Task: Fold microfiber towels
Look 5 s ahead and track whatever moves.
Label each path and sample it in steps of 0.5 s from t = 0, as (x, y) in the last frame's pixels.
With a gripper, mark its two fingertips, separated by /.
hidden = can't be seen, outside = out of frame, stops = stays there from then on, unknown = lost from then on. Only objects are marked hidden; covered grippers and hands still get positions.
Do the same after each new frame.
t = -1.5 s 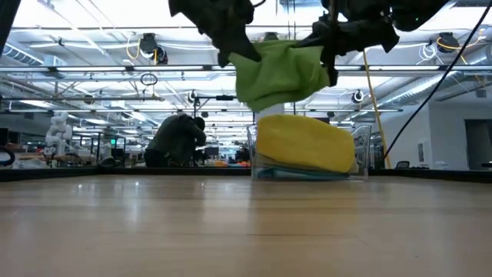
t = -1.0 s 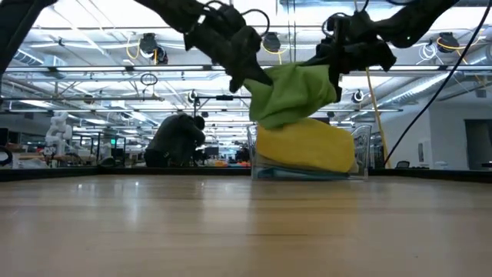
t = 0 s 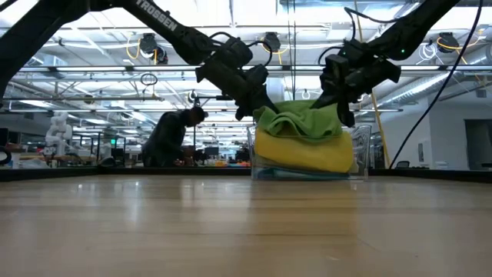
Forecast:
green microfiber towel: (299, 120) (300, 121) (300, 123) (301, 124) (301, 126) (303, 128) (304, 129) (310, 133) stops
robot's left gripper: (278, 117)/(280, 114) (268, 98)/(274, 91) (286, 122)/(290, 118) (285, 109)/(288, 107) (287, 122)/(287, 122) (281, 118)/(281, 117) (293, 120)/(294, 120) (285, 131)/(286, 131) (276, 85)/(276, 85) (254, 27)/(254, 27) (218, 3)/(218, 3)
robot's right gripper: (311, 108)/(311, 108) (315, 116)/(316, 119) (319, 115)/(324, 125) (305, 80)/(308, 89) (287, 126)/(287, 126) (289, 126)/(289, 126) (305, 118)/(305, 118) (313, 131)/(313, 131) (312, 80)/(312, 80) (325, 38)/(325, 38) (346, 19)/(346, 19)

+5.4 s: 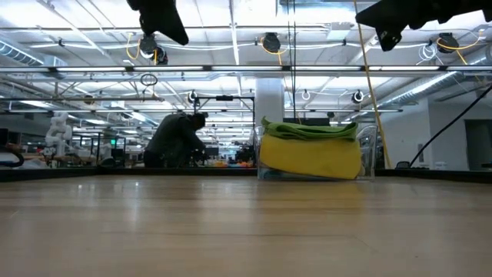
robot's left gripper: (189, 40)/(189, 38) (200, 41)/(200, 41) (217, 50)/(217, 50) (216, 51)/(217, 50) (215, 47)/(216, 47) (199, 32)/(199, 32) (163, 22)/(163, 22) (129, 17)/(129, 17) (119, 53)/(119, 52) (117, 67)/(117, 67) (113, 76)/(113, 76)
robot's right gripper: (356, 15)/(356, 15) (380, 5)/(380, 5) (379, 37)/(379, 37) (380, 45)/(380, 45) (384, 55)/(384, 55) (385, 64)/(385, 64) (384, 77)/(384, 77) (384, 86)/(384, 86) stops

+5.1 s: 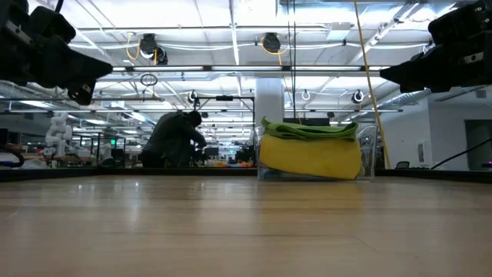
robot's left gripper: (112, 71)/(111, 71) (109, 58)/(109, 58) (115, 65)/(115, 65) stops

